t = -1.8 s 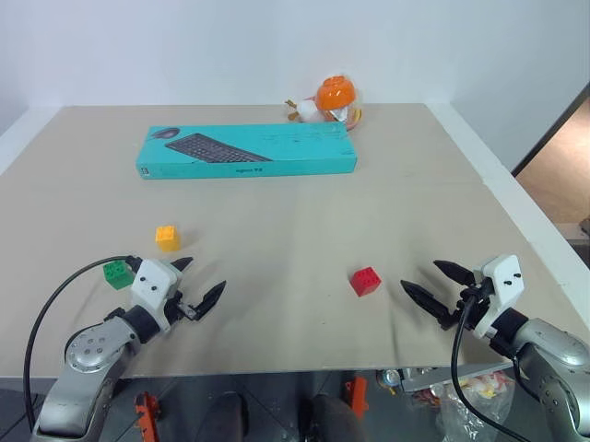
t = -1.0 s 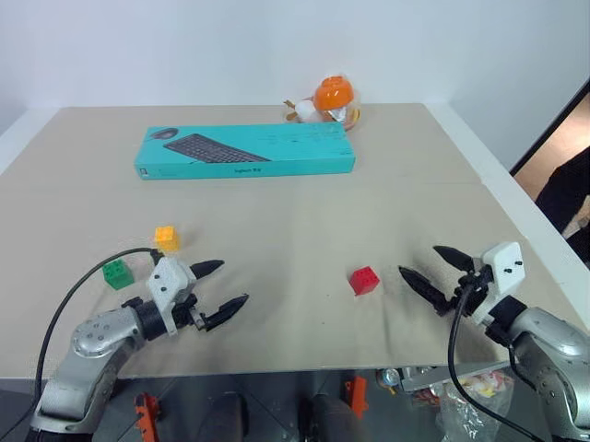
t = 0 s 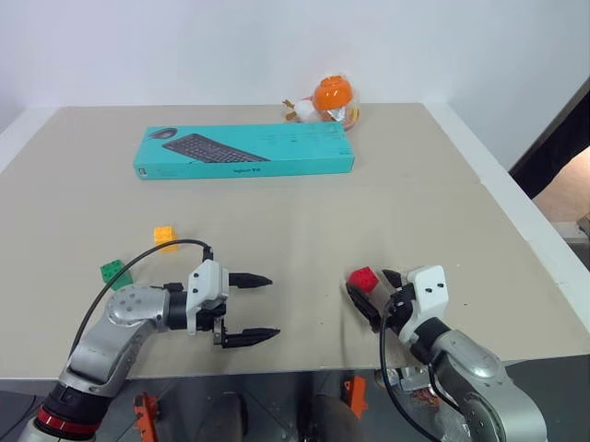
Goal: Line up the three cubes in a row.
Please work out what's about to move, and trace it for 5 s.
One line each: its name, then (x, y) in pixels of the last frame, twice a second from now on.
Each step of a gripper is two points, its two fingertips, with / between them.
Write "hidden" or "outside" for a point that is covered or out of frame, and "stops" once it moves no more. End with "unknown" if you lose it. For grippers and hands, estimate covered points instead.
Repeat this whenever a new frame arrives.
red cube: (363, 281) (360, 274) (306, 249) (298, 254) stops
green cube: (116, 274) (114, 275) (114, 276) (114, 276) (112, 277) (110, 278) (111, 278) (113, 277) (112, 277) (126, 279) (192, 270)
left gripper: (273, 282)/(280, 331) (270, 282)/(280, 328) (235, 264)/(253, 300) (233, 263)/(253, 298) (227, 254)/(250, 289) (198, 234)/(230, 259) (121, 237)/(169, 241) (62, 267)/(113, 255) (90, 274)/(119, 268) (116, 279)/(137, 275) (186, 267)/(203, 274)
right gripper: (383, 270)/(346, 283) (370, 267)/(349, 274) (308, 235)/(301, 257) (299, 241)/(293, 263) (295, 237)/(290, 261) (294, 214)/(286, 250) (287, 204)/(276, 248) (276, 213)/(267, 258) (274, 221)/(267, 266) (278, 223)/(272, 269) (290, 224)/(282, 269)

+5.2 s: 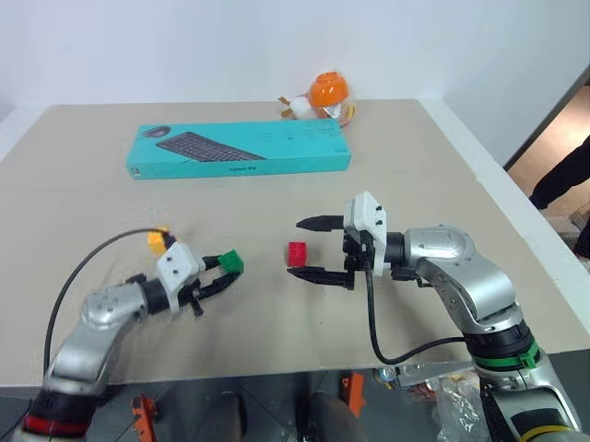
green cube: (230, 263) (248, 244) (252, 253) (252, 255) (248, 255) (244, 256) stops
yellow cube: (159, 241) hidden hidden hidden hidden hidden (154, 241) (152, 241) (151, 241) (162, 248) (183, 260)
left gripper: (226, 258)/(240, 272) (245, 237)/(254, 255) (250, 245)/(257, 264) (252, 245)/(258, 269) (244, 237)/(250, 269) (221, 220)/(232, 257) (123, 205)/(169, 204) (126, 234)/(172, 229) (136, 238)/(164, 235) (150, 245)/(174, 243) (171, 257)/(195, 256)
right gripper: (296, 225)/(286, 270) (303, 222)/(292, 264) (302, 225)/(292, 265) (301, 226)/(291, 265) (302, 225)/(292, 265) (302, 224)/(293, 264) (301, 223)/(293, 263) (289, 212)/(282, 251) (292, 210)/(284, 250) (297, 212)/(288, 251) (303, 215)/(294, 254)

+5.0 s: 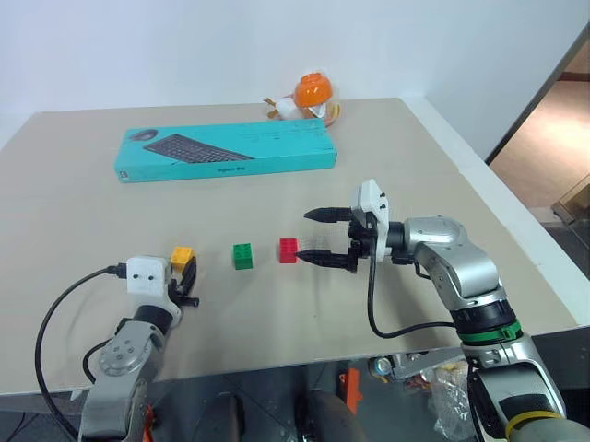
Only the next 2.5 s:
left gripper: (171, 257)/(195, 256) (179, 254)/(202, 253) (180, 253)/(203, 252) (180, 251)/(203, 250) (164, 252)/(206, 254) (209, 250)/(231, 290)
right gripper: (303, 215)/(294, 254) (305, 215)/(296, 254) (308, 216)/(299, 255) (308, 216)/(299, 255) (309, 219)/(300, 258) (319, 223)/(311, 266)

